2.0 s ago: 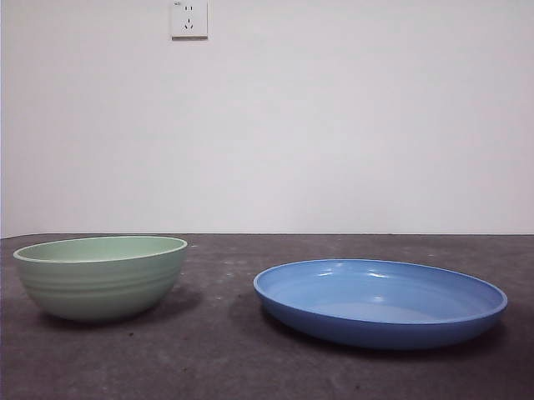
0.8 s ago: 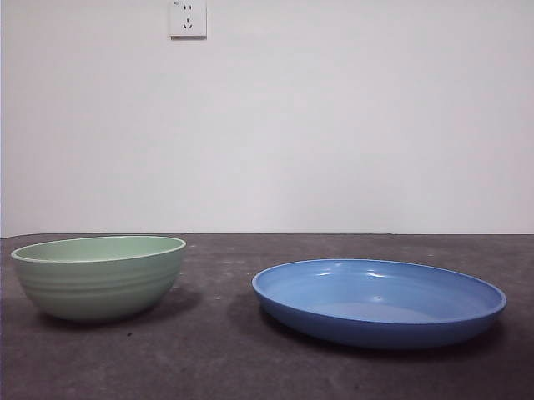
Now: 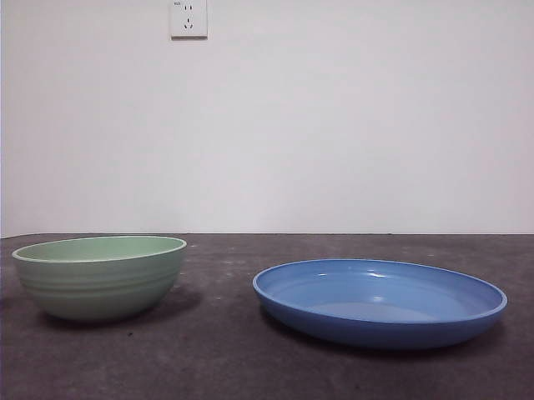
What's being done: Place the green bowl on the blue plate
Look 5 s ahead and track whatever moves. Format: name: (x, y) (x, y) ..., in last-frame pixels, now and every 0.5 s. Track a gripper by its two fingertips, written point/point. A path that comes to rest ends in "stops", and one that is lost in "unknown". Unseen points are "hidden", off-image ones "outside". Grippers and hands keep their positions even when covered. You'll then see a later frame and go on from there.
green bowl: (100, 277) (100, 277) (100, 277) (100, 277) (100, 277) (100, 277) (100, 277) (100, 277) (101, 276) (174, 226) (287, 215)
left gripper: outside outside outside (17, 19)/(96, 0) (10, 58)/(90, 18) (0, 162)/(76, 126) (3, 249)/(78, 225) (18, 283)/(62, 268) (36, 277)/(52, 273) (113, 216)/(123, 214) (224, 208)/(233, 207)

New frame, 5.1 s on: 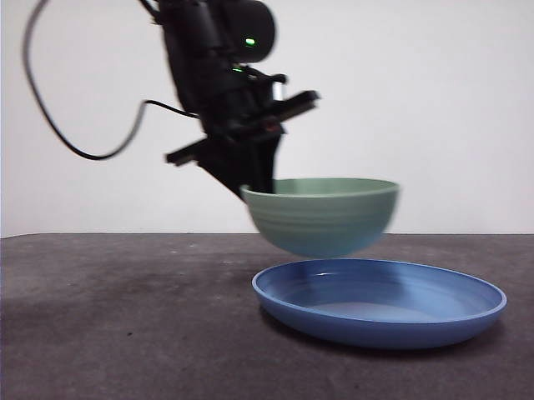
green bowl: (320, 217) (372, 256) (377, 261) (378, 276) stops
left gripper: (257, 212)/(266, 210) (302, 250)/(312, 248) (307, 256)/(317, 254) (296, 275)/(333, 266) (260, 175)/(331, 142) outside outside outside outside outside outside

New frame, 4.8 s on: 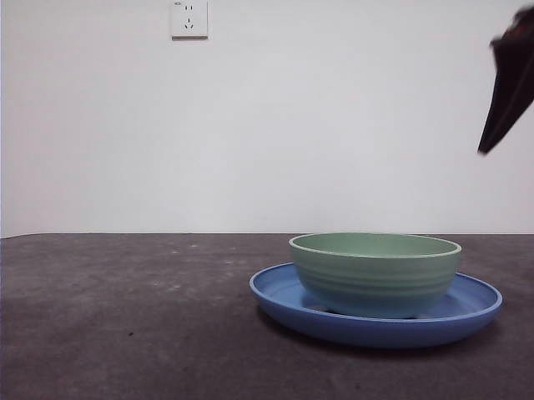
green bowl: (375, 275) (375, 275) (373, 275) (348, 240) (273, 200) (240, 243) (234, 268) stops
blue plate: (375, 303) (375, 303) (373, 303) (350, 269) (271, 230) (237, 272) (230, 297) stops
right gripper: (481, 153)/(532, 192) (451, 249)/(506, 280) (454, 291)/(471, 295) (428, 255)/(438, 254) (357, 222)/(366, 223) (328, 261)/(337, 262) (322, 251)/(349, 263) (340, 123)/(409, 160) (400, 20)/(486, 42) outside outside

